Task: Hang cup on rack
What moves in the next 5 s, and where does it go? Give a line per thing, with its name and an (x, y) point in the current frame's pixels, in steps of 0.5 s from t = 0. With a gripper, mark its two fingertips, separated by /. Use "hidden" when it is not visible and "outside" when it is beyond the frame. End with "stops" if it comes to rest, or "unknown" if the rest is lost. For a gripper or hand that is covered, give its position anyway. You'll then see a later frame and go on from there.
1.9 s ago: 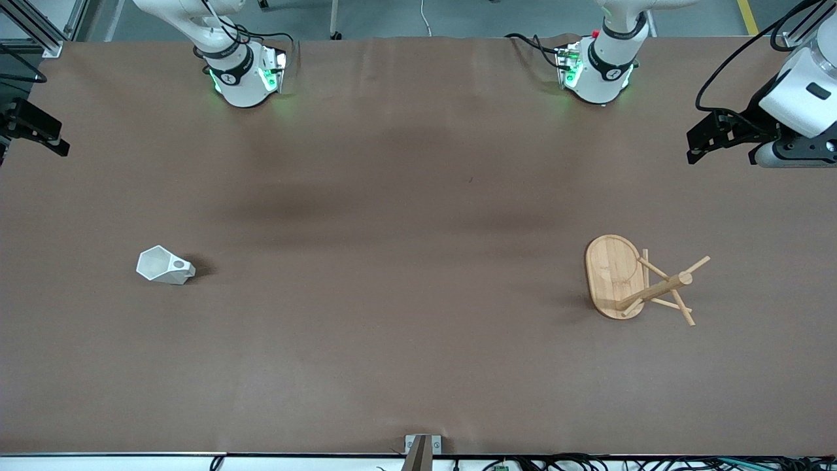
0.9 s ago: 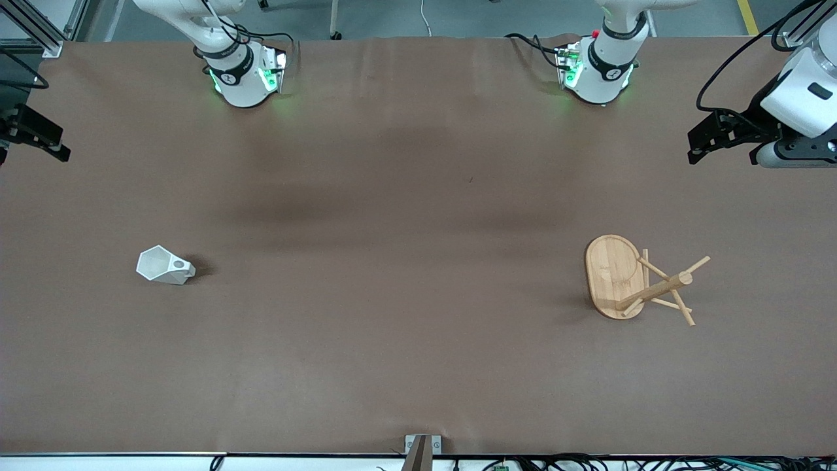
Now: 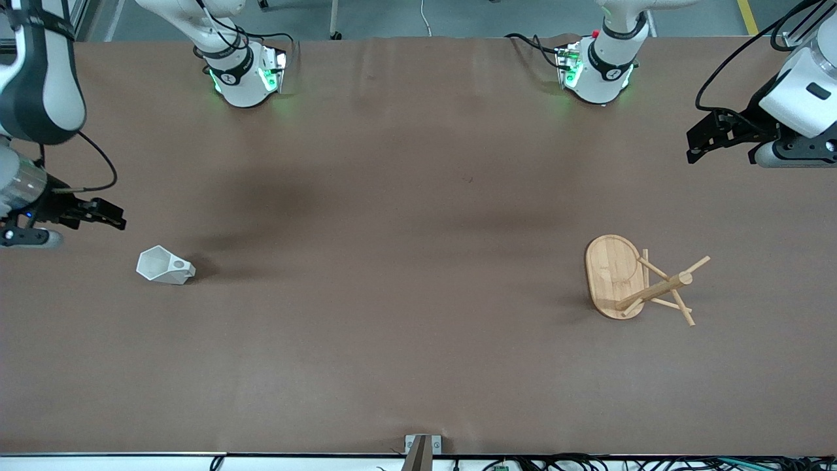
white faceted cup: (165, 266) (165, 266) (165, 266) (165, 266) (173, 265) (196, 263) (243, 252) (316, 230) (384, 195) (423, 164) (431, 153)
robot's left gripper: (691, 160)/(747, 160) (688, 159)/(745, 160) (688, 159)/(745, 160) (688, 159)/(745, 160) (688, 160)/(745, 160) (688, 160)/(745, 160) (689, 160)/(745, 160) (640, 149)/(694, 158) (577, 132)/(625, 161) (520, 100)/(552, 142) (486, 95)/(507, 143)
robot's right gripper: (79, 225)/(121, 226) (96, 245)/(134, 246) (122, 255)/(157, 254) (129, 264)/(156, 264) (148, 268)/(150, 268) (167, 267)/(168, 267) (227, 253)/(228, 253) (304, 237)/(305, 236) (372, 205)/(373, 204) (414, 170)/(415, 170) (422, 164)/(422, 163)

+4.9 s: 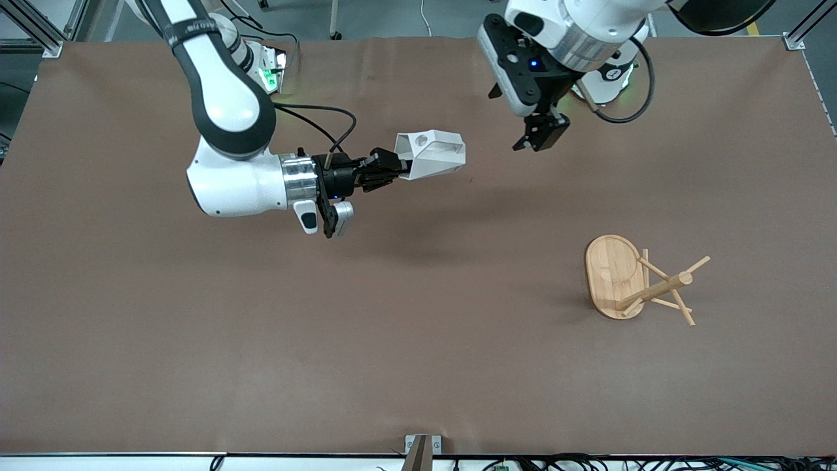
white faceted cup: (430, 153) (434, 153) (434, 153) (434, 153) (434, 153) (434, 153) (434, 153) (437, 155) (462, 172) (487, 189) (540, 218)
robot's left gripper: (494, 99)/(516, 146) (468, 87)/(489, 133) (450, 97)/(472, 140) (447, 116)/(467, 157) (445, 125)/(461, 167) (445, 128)/(460, 169) (445, 135)/(459, 173) (445, 139)/(456, 170) (451, 144)/(467, 175) (477, 159)/(507, 181) (539, 196)/(575, 209)
robot's right gripper: (419, 165)/(420, 164) (425, 166)/(426, 165) (426, 166)/(426, 165) (426, 166)/(426, 165) (426, 165)/(427, 164) (426, 165)/(427, 164) (426, 165)/(427, 164) (426, 167)/(426, 166) (414, 180)/(419, 165) (355, 224)/(357, 207) (274, 263)/(285, 245)

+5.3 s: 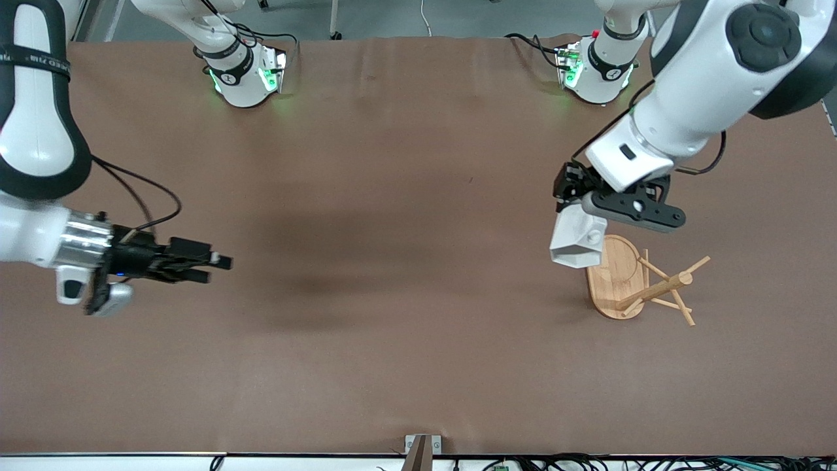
white faceted cup: (577, 237) (589, 256) (586, 259) (592, 256) (602, 253) (607, 255) (613, 260) (615, 262) (622, 265) (626, 268) (632, 273)
robot's left gripper: (560, 208)/(596, 218) (583, 234)/(617, 242) (575, 235)/(606, 246) (584, 229)/(615, 239) (597, 226)/(627, 237) (605, 229)/(635, 241) (607, 236)/(637, 247) (608, 238)/(637, 249) (618, 240)/(647, 251) (618, 242)/(646, 254) (625, 247)/(654, 259)
robot's right gripper: (211, 277)/(232, 264) (102, 258)/(146, 251) (18, 225)/(73, 221) outside/(47, 162) (6, 148)/(64, 152) (8, 155)/(65, 160) (6, 157)/(63, 161) (10, 158)/(67, 161) (14, 159)/(71, 162) stops

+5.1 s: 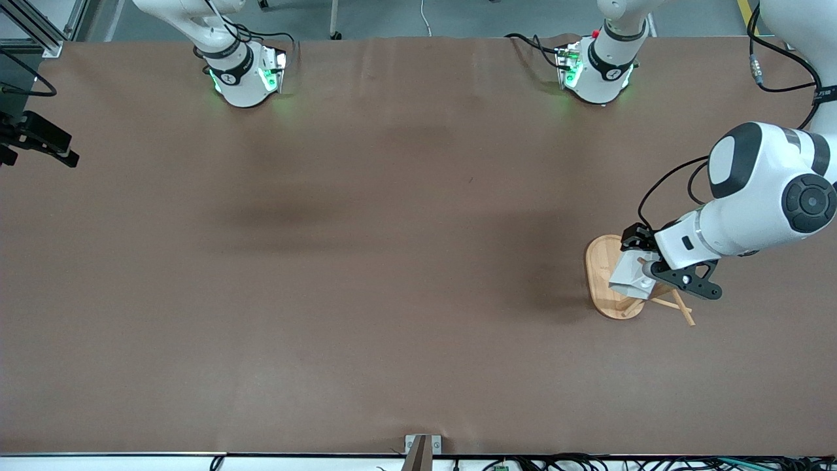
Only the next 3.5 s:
white faceted cup: (633, 273) (642, 293) (641, 285) stops
robot's left gripper: (625, 247)/(654, 259) (624, 249)/(664, 266) (633, 255)/(676, 268) (655, 248)/(703, 260) (655, 234)/(708, 247) (679, 210)/(737, 219) (690, 161)/(751, 168) (687, 149)/(745, 156)

